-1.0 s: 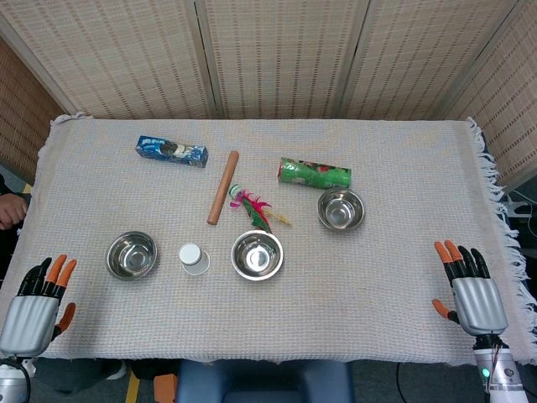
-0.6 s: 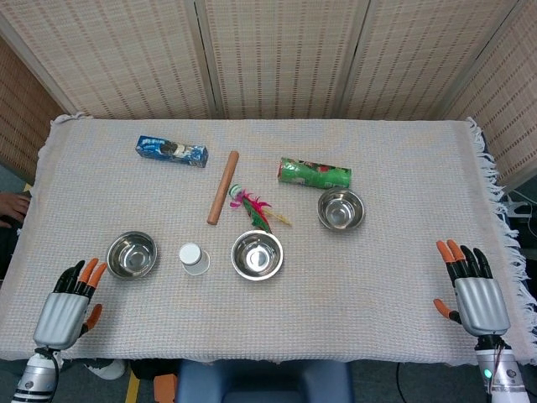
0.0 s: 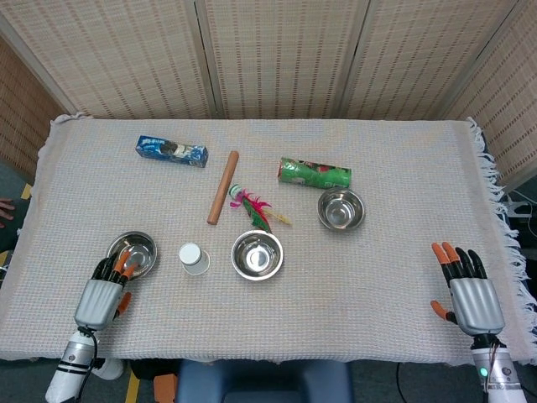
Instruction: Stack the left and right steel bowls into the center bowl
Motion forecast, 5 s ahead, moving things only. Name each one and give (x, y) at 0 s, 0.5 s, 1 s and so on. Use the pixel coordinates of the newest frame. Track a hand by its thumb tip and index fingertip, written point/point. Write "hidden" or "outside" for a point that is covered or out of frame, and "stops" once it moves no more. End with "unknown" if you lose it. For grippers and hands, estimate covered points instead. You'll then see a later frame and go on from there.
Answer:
steel bowl: (132, 255) (131, 253) (142, 242) (207, 240) (251, 248) (258, 255) stops
steel bowl: (341, 209) (341, 209) (341, 209) (341, 209) (341, 209) (341, 209) (341, 209) (340, 212) (332, 215) (279, 238) (256, 253)
left robot hand: (129, 293)/(135, 265) (126, 271)/(125, 245) (139, 259)/(136, 230) (201, 256)/(203, 227) (243, 259)/(245, 236) (235, 274)/(245, 253) (171, 276)/(184, 250) (126, 270)/(136, 241) (114, 267)/(123, 239) (108, 268)/(116, 238) (101, 266)/(109, 236)
right robot hand: (433, 302)/(434, 244) (432, 304)/(432, 246) (431, 305)/(431, 247) (433, 304)/(434, 245) (434, 303)/(437, 244) (425, 299)/(425, 241) (382, 272)/(373, 223) (347, 245)/(339, 203) (331, 233)/(326, 196) (279, 251)/(267, 221) (279, 272)/(250, 235)

